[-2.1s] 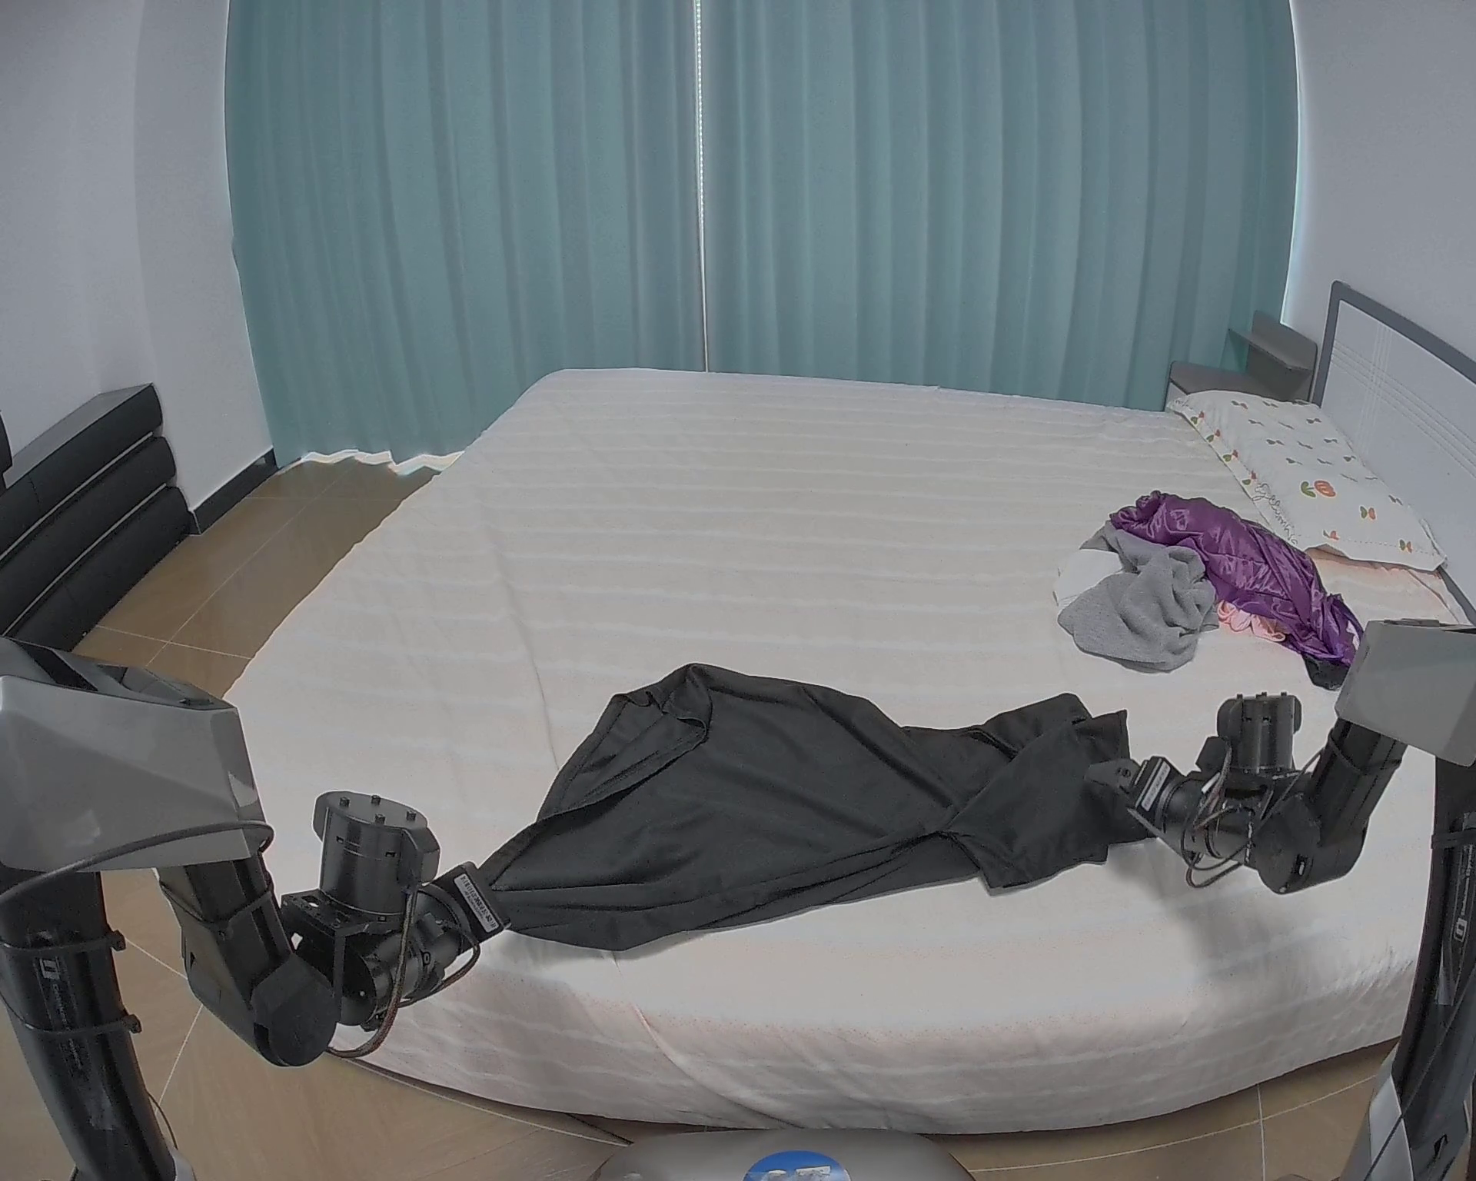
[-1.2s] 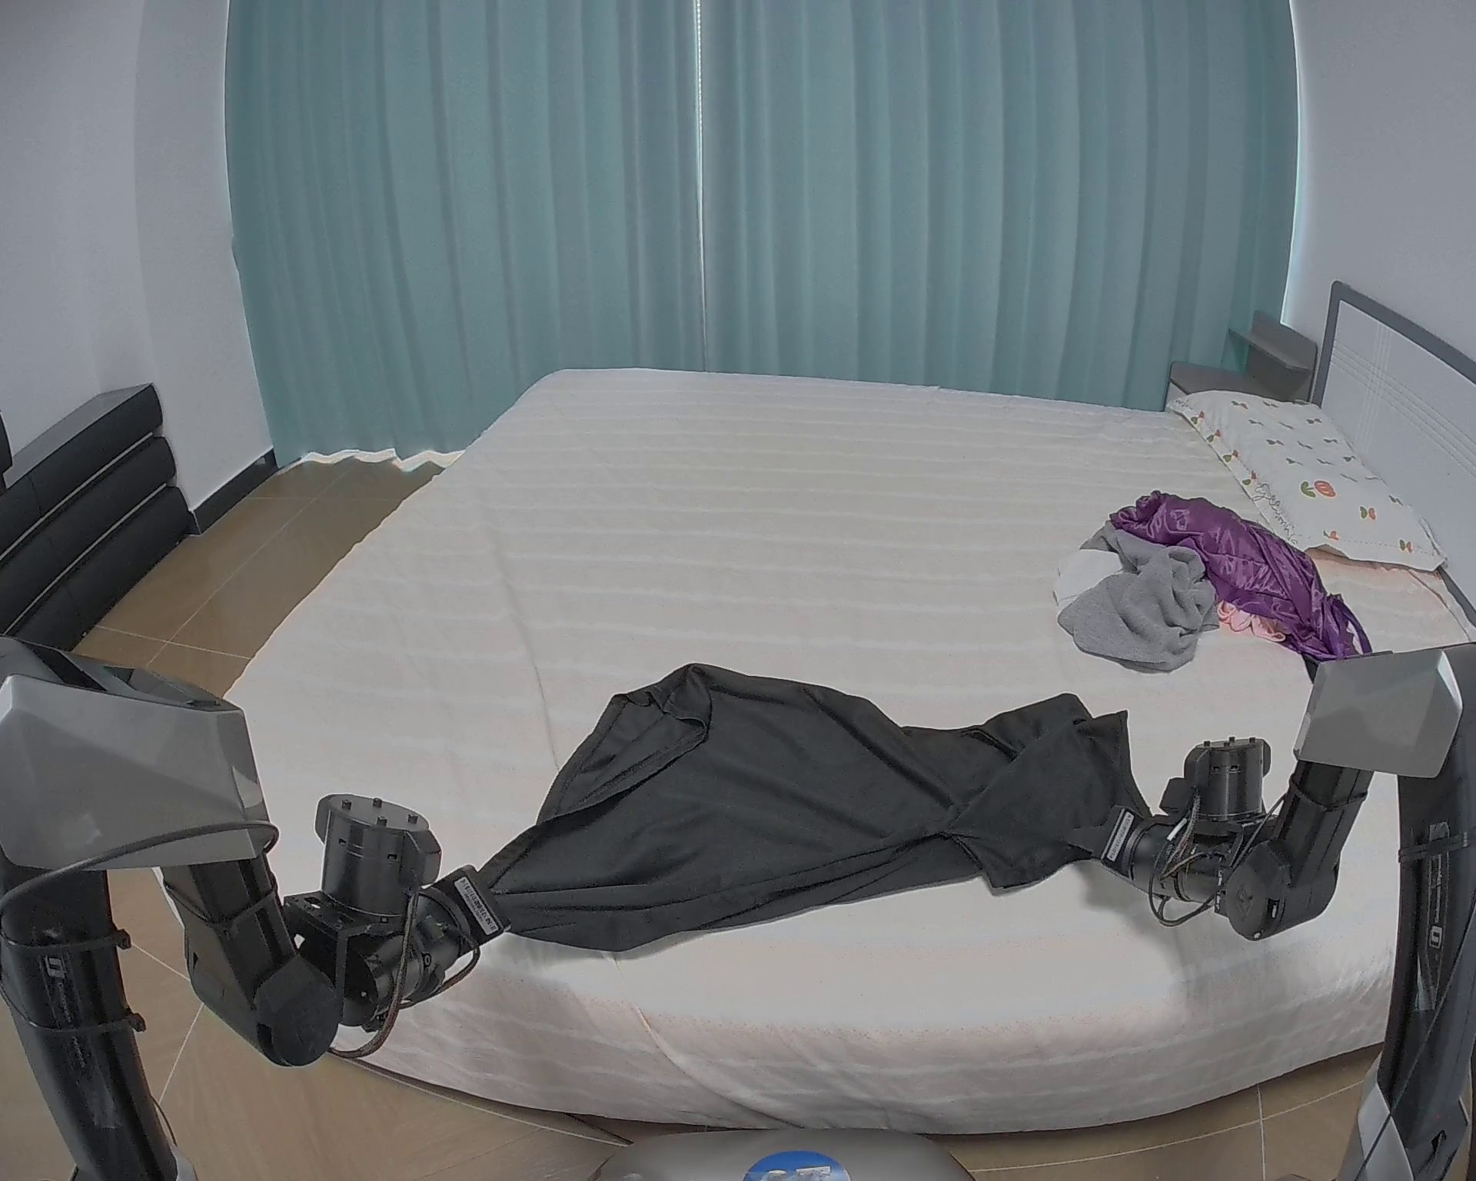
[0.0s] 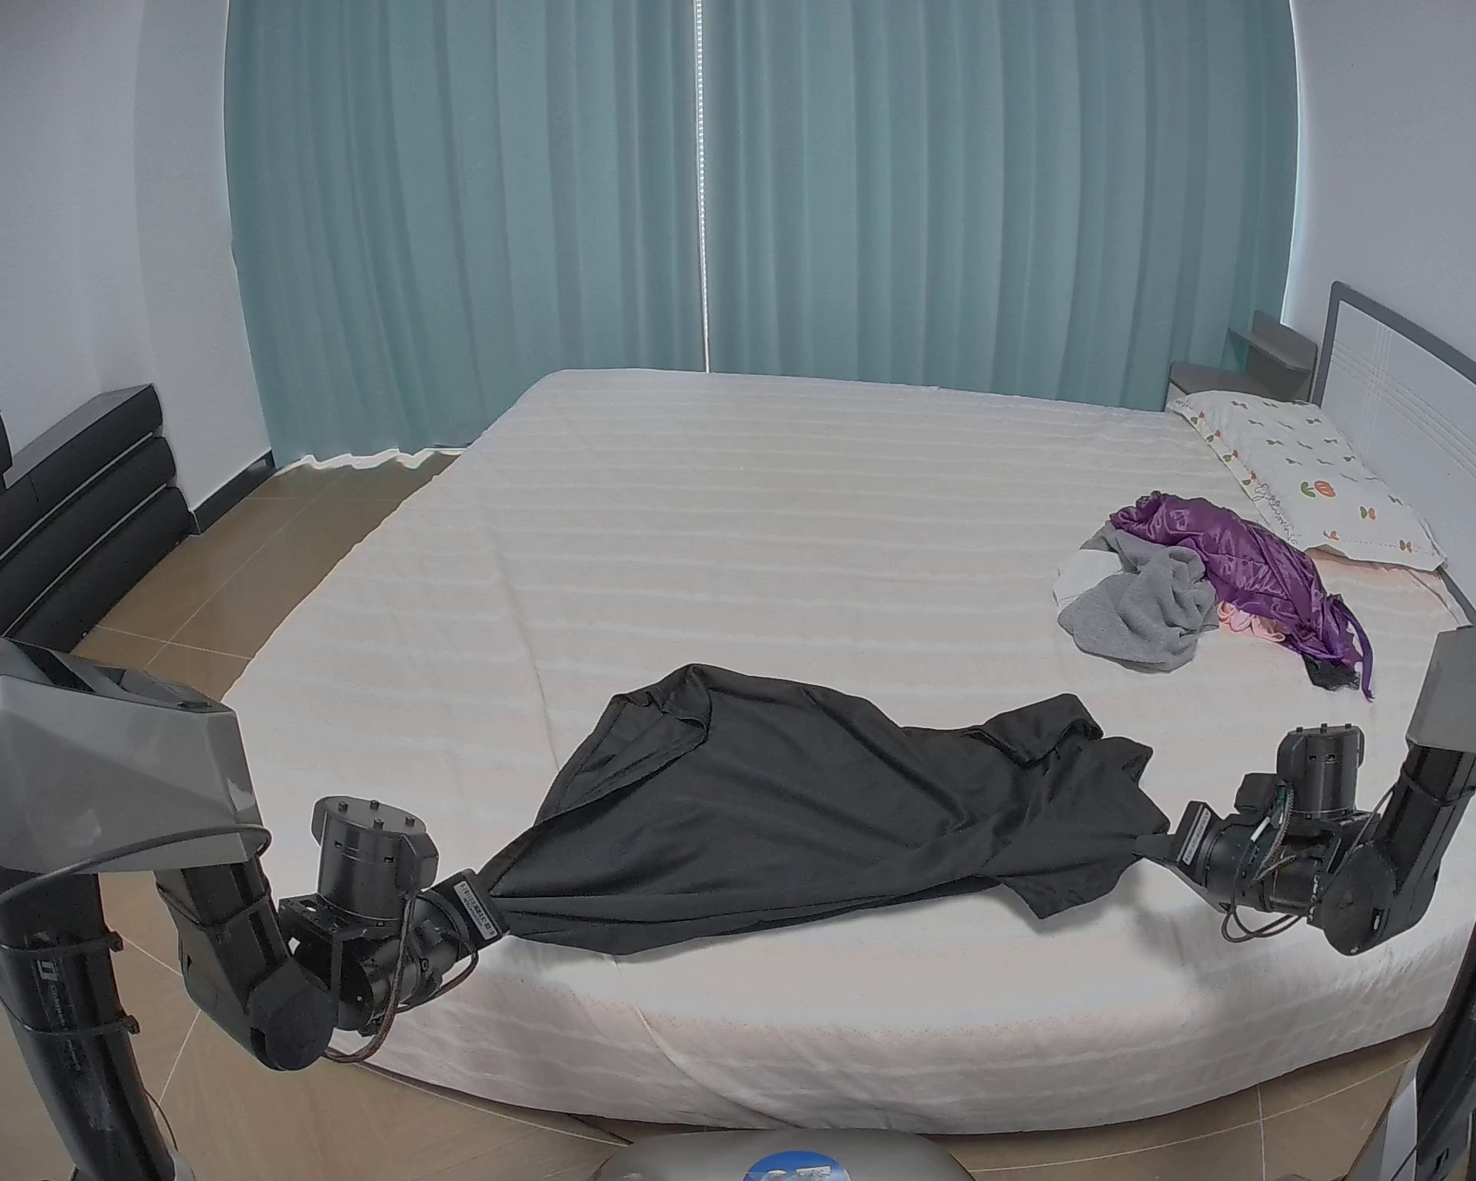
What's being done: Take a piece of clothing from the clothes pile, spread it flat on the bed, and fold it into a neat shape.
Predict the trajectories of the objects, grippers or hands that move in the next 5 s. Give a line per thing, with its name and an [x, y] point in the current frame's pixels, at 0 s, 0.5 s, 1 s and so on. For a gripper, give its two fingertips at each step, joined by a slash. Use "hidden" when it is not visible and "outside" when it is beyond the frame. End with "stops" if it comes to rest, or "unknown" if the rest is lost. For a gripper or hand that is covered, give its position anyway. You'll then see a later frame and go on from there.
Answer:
black T-shirt: [809, 810] [830, 847] [837, 874] [838, 875] [839, 876] [839, 877] [839, 877] [856, 874] [856, 877] [856, 881] [856, 904]
robot's left gripper: [474, 903]/[479, 901] [460, 941]/[466, 940] [473, 981]/[479, 981] [474, 981]/[480, 980] [479, 989]/[485, 988] [483, 992]/[489, 991] [484, 993]/[490, 992] [495, 1003]/[501, 1002] [493, 986]/[538, 973] [466, 956]/[557, 905] [472, 951]/[561, 898]
robot's right gripper: [1139, 846]/[1143, 849] [1169, 963]/[1173, 964] [1146, 965]/[1211, 986] [1139, 919]/[1164, 927] [1181, 943]/[1185, 944] [1133, 911]/[1198, 932] [1143, 917]/[1147, 918] [1187, 936]/[1193, 937] [1148, 884]/[1202, 929] [1152, 836]/[1184, 908] [1147, 838]/[1178, 911]

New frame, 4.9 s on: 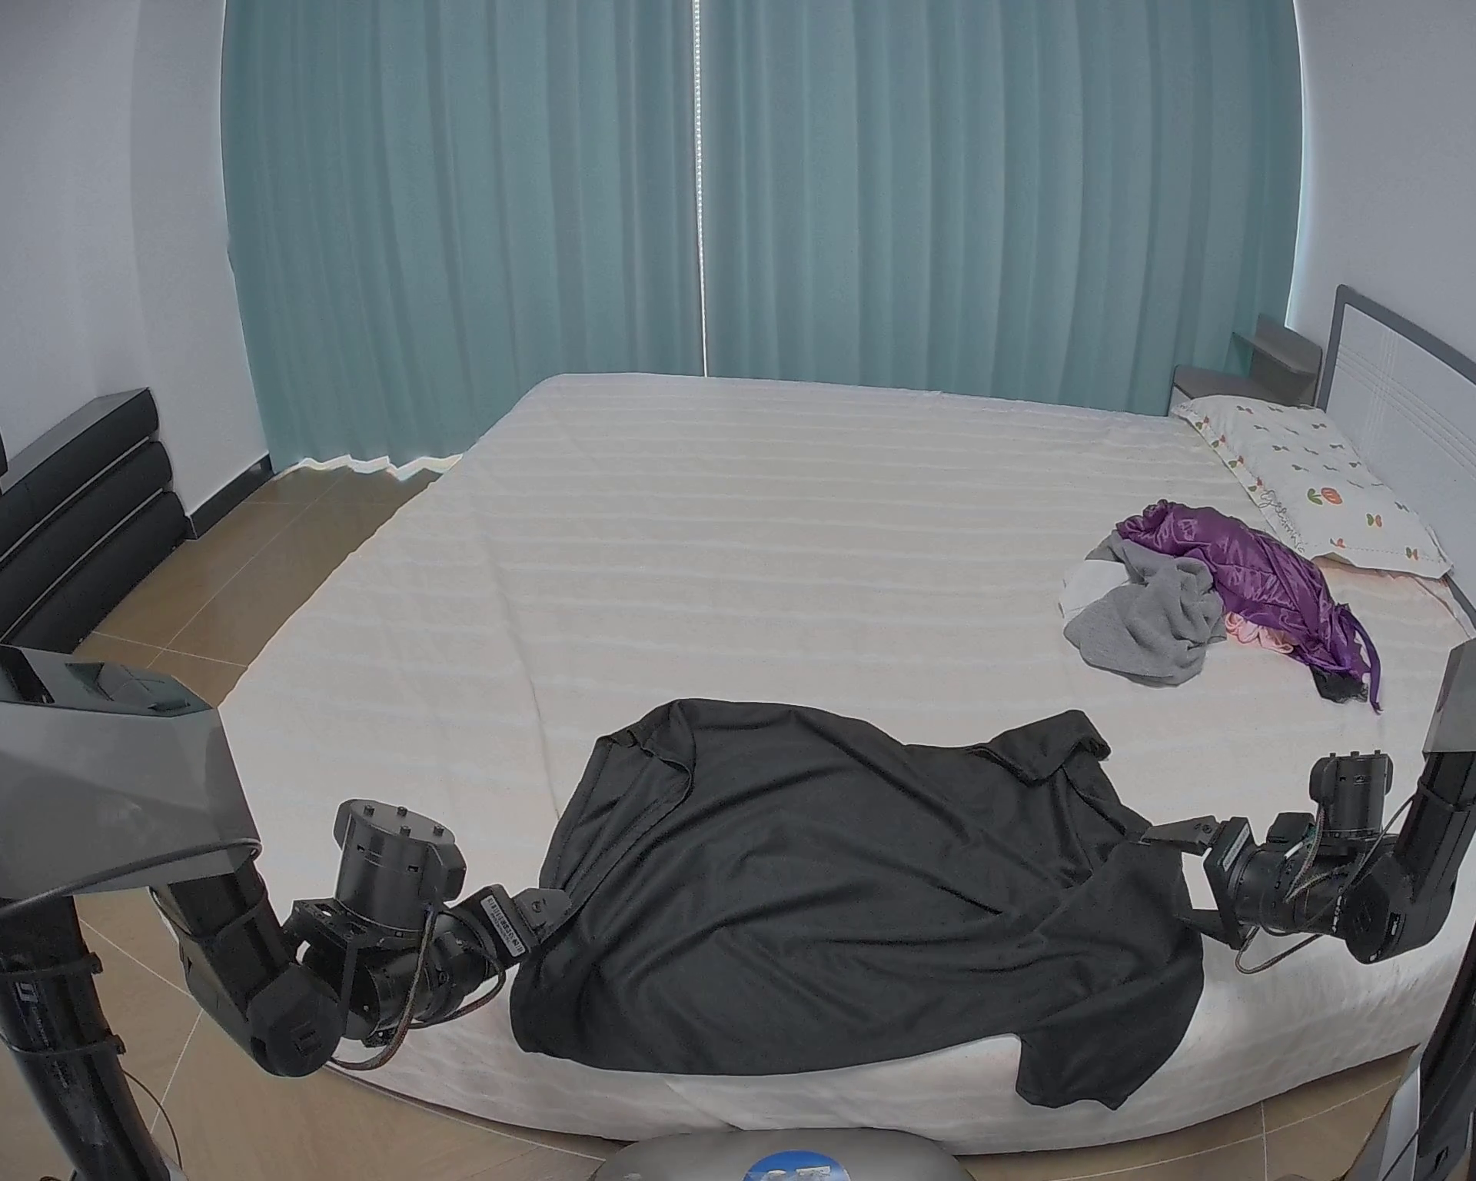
black T-shirt: [856, 900] [858, 921] [828, 932] [805, 937] [805, 937] [805, 937] [798, 934] [789, 930] stops
robot's left gripper: [472, 951]/[561, 899] [476, 950]/[564, 896] [477, 943]/[565, 887] [505, 821]/[588, 760] [538, 775]/[615, 723] [567, 785]/[642, 737] [575, 745]/[578, 743] [527, 694]/[530, 691] [504, 674]/[507, 671] [502, 685]/[506, 682] [501, 696]/[504, 692]
robot's right gripper: [1148, 839]/[1179, 913] [1145, 843]/[1176, 916] [1145, 844]/[1176, 916] [1144, 844]/[1175, 916] [1142, 844]/[1174, 917] [1140, 847]/[1172, 919] [1139, 849]/[1171, 921] [1138, 851]/[1170, 922] [1135, 822]/[1169, 890] [1037, 758]/[1093, 815] [963, 759]/[1028, 805]

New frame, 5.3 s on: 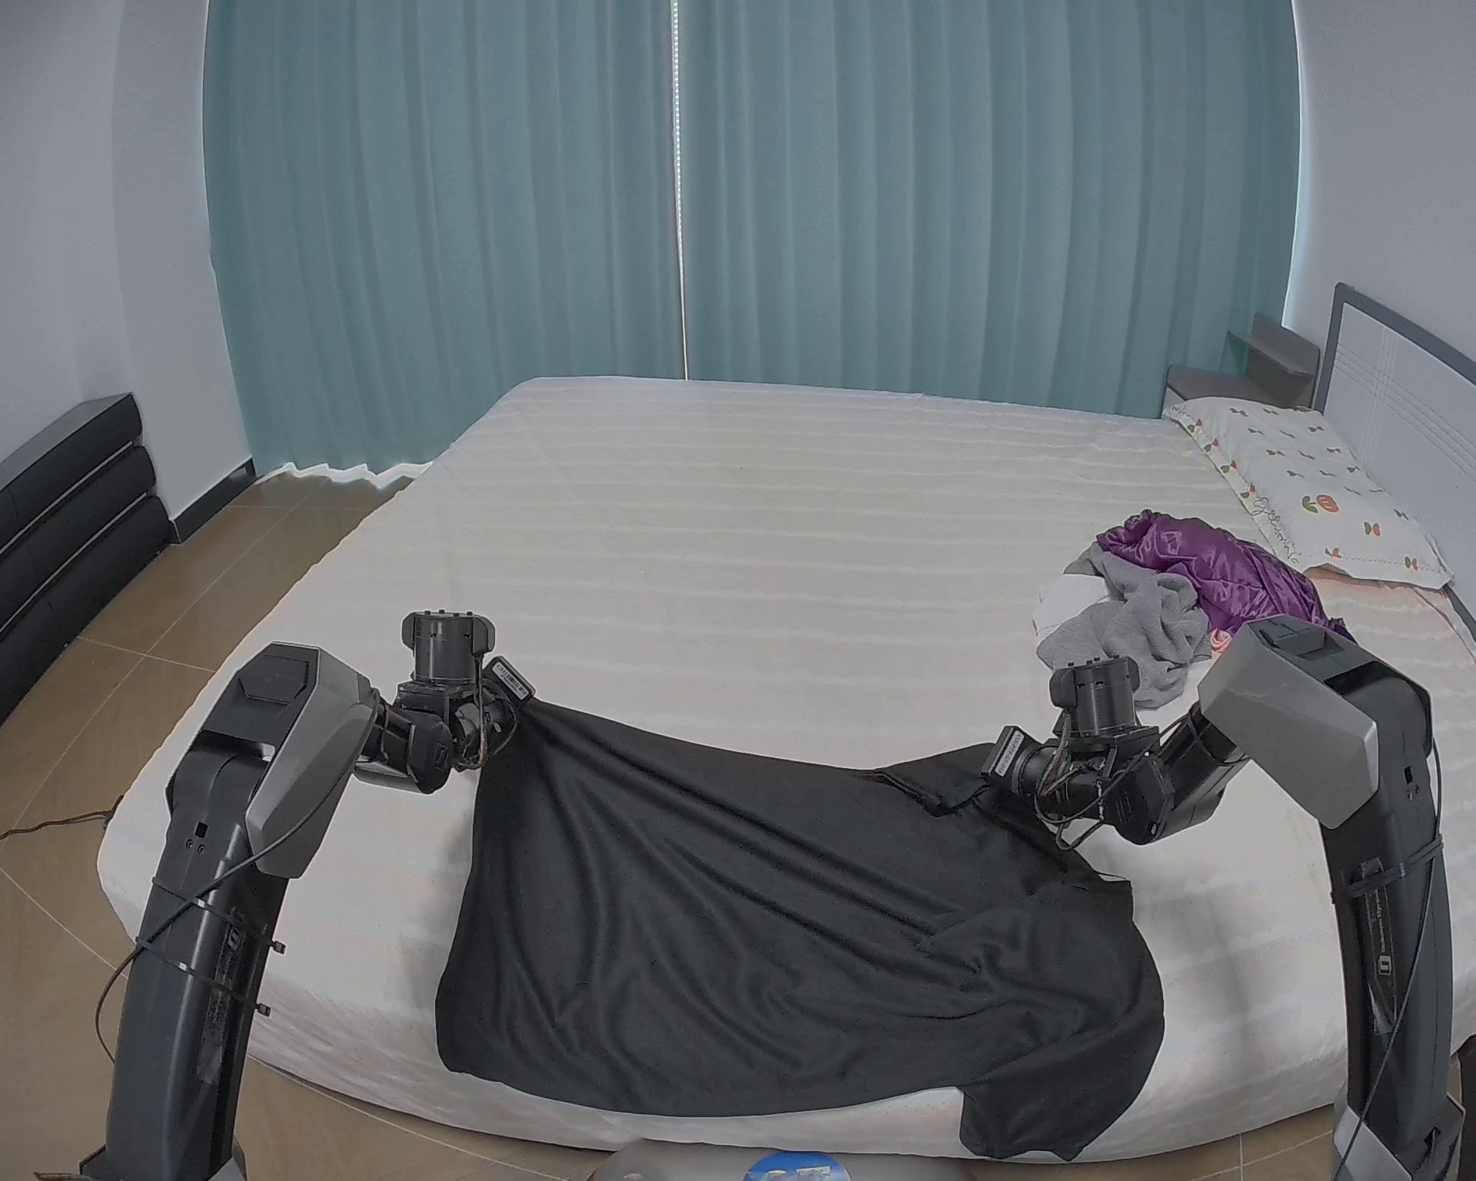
black T-shirt: [782, 927] [792, 894] [799, 855] [802, 844] [801, 862] [805, 879] [805, 879] [805, 870] [805, 858] [805, 846] [805, 837]
robot's left gripper: [501, 698]/[504, 695] [495, 668]/[498, 665] [489, 635]/[491, 632] [477, 638]/[479, 634] [474, 652]/[496, 625] [462, 680]/[512, 618] [443, 721]/[491, 650] [419, 803]/[469, 723] [420, 858]/[472, 778] [425, 887]/[488, 817] [426, 972]/[515, 941]
robot's right gripper: [988, 771]/[996, 777] [1031, 681]/[1035, 685] [1061, 611]/[1065, 614] [1052, 593]/[1056, 596] [1025, 631]/[1065, 656] [1030, 662]/[1090, 707] [1077, 747]/[1131, 805] [1106, 768]/[1139, 846] [1111, 794]/[1140, 872] stops

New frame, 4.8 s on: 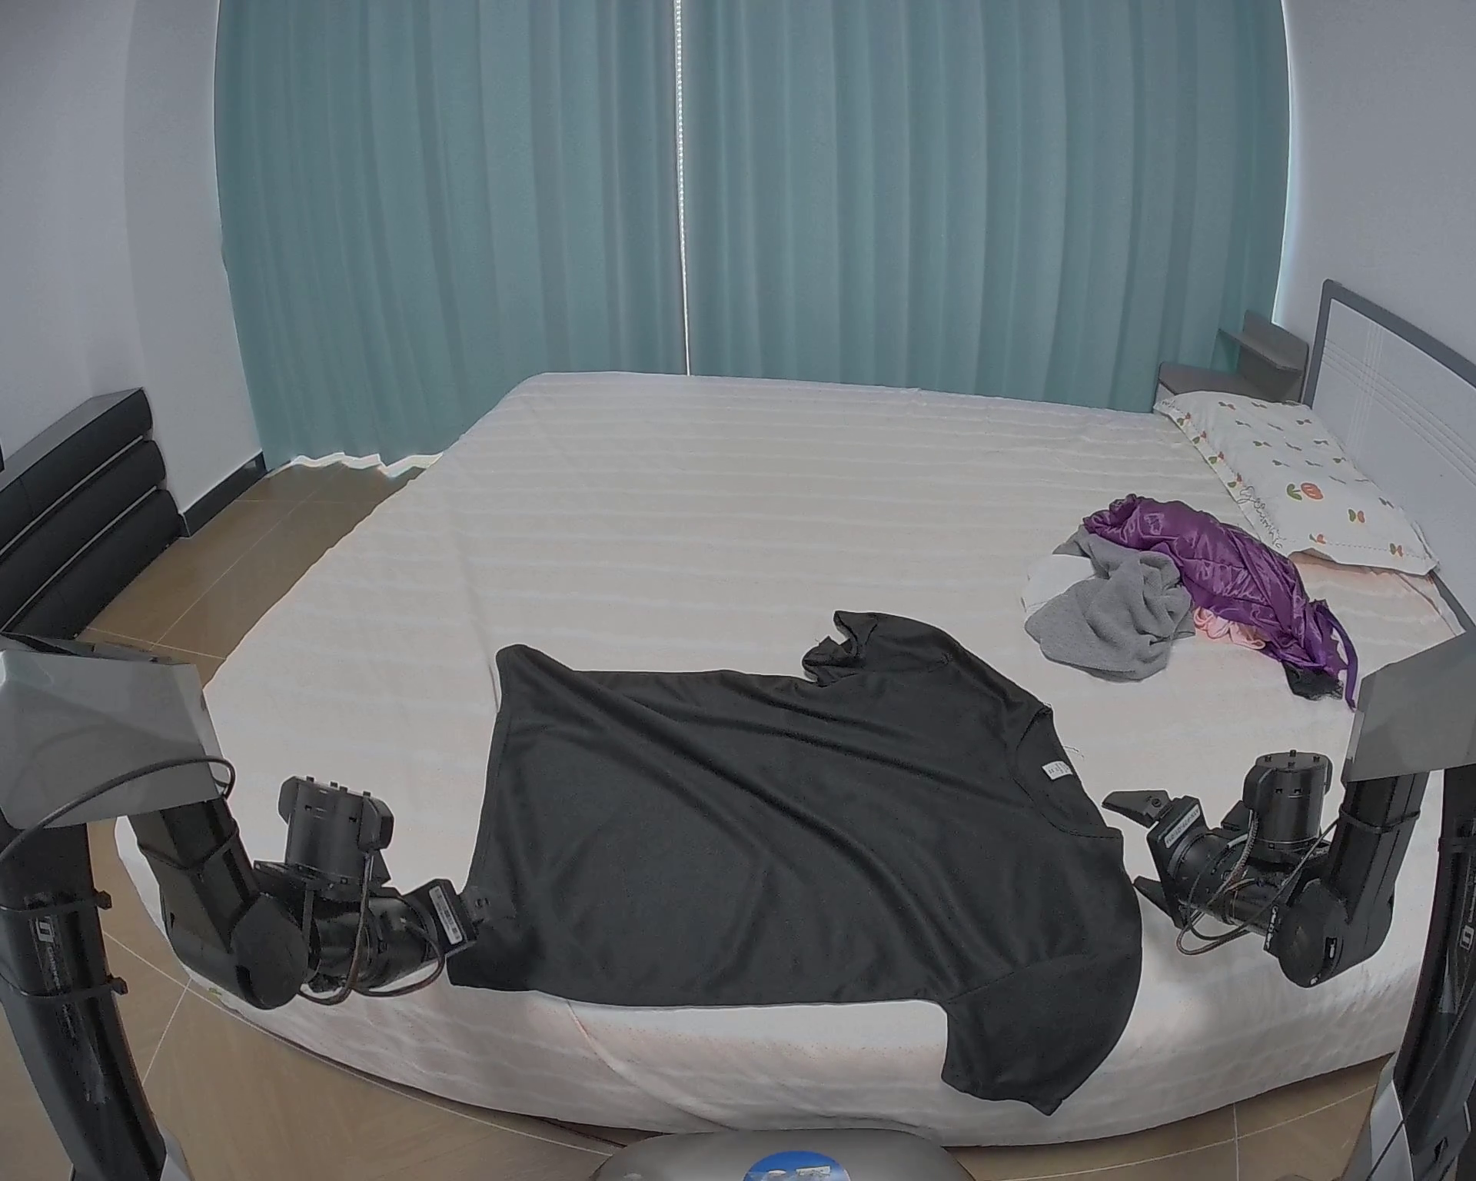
black T-shirt: [805, 837] [805, 837] [805, 837] [805, 837] [805, 837] [805, 837] [800, 837] [798, 837] [796, 839] [789, 842] [773, 851]
robot's left gripper: [423, 945]/[506, 903] [423, 980]/[515, 956] [444, 972]/[503, 962] [467, 962]/[473, 961] [422, 946]/[514, 930] [463, 954]/[470, 954] [448, 963]/[454, 962] [436, 960]/[442, 959] [425, 960]/[430, 960] [398, 961]/[404, 961] [375, 972]/[381, 972]
robot's right gripper: [1110, 803]/[1139, 881] [1110, 804]/[1139, 882] [1110, 804]/[1139, 882] [1110, 805]/[1139, 882] [1110, 808]/[1139, 885] [1110, 808]/[1140, 885] [1102, 855]/[1151, 913] [1093, 909]/[1152, 951] [1130, 953]/[1134, 954] [1131, 967]/[1134, 969] [1116, 989]/[1120, 990]

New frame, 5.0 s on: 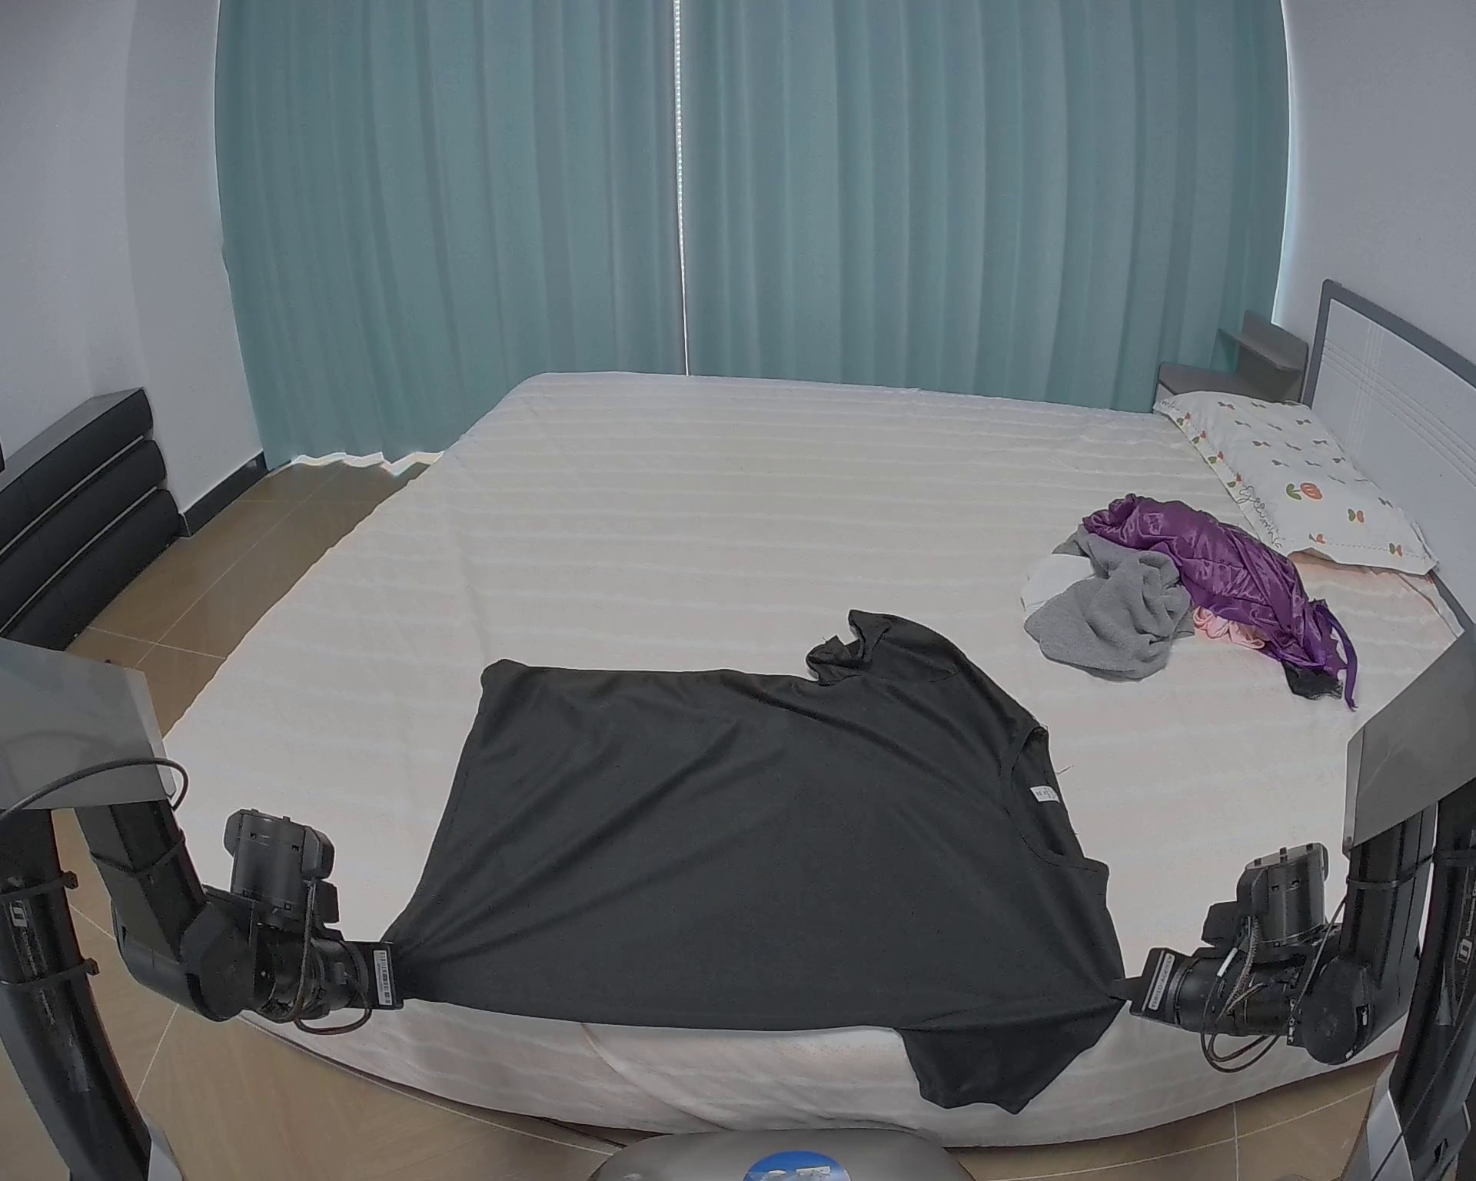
black T-shirt: [773, 851] [770, 854] [770, 854] [770, 855] [787, 867] [815, 885] [828, 902] stops
robot's left gripper: [375, 972]/[381, 972] [384, 970]/[390, 970] [348, 963]/[441, 956] [363, 907]/[446, 869] [365, 895]/[446, 855] [373, 890]/[452, 843] [386, 869]/[461, 814] [425, 780]/[496, 722] [493, 713]/[559, 660] [511, 745]/[574, 696] [514, 717]/[571, 662]
robot's right gripper: [1116, 989]/[1120, 990] [1103, 1004]/[1107, 1005] [1079, 951]/[1146, 979] [1102, 888]/[1154, 937] [1106, 876]/[1156, 927] [1106, 866]/[1154, 920] [1104, 857]/[1146, 917] stops

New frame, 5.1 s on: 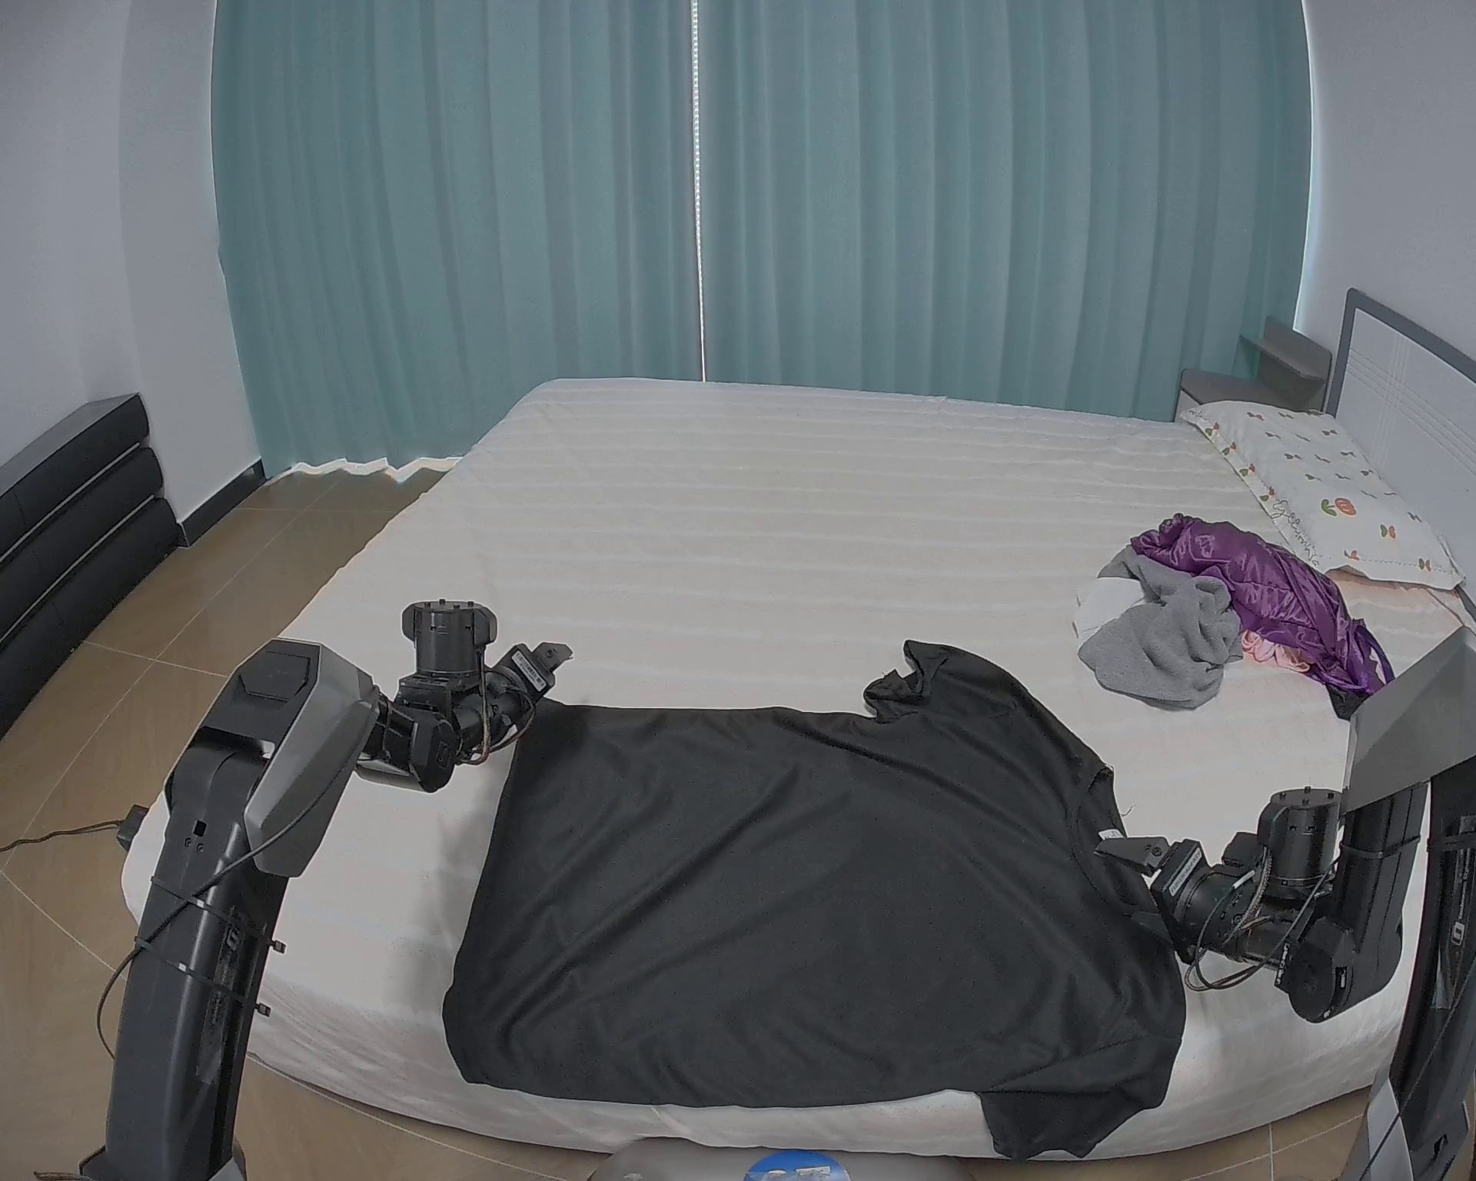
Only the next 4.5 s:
robot's left gripper: [505, 708]/[562, 653] [492, 735]/[547, 677] [516, 756]/[572, 699] [520, 753]/[577, 697] [518, 737]/[573, 679] [531, 688]/[534, 685] [517, 670]/[520, 666] stops
robot's right gripper: [1104, 849]/[1138, 916] [1104, 849]/[1138, 916] [1103, 849]/[1137, 916] [1103, 849]/[1137, 916] [1103, 849]/[1137, 916] [1103, 849]/[1137, 916] [1103, 825]/[1137, 892] [1054, 738]/[1100, 797] [1012, 677]/[1073, 719] [1007, 690]/[1052, 717]

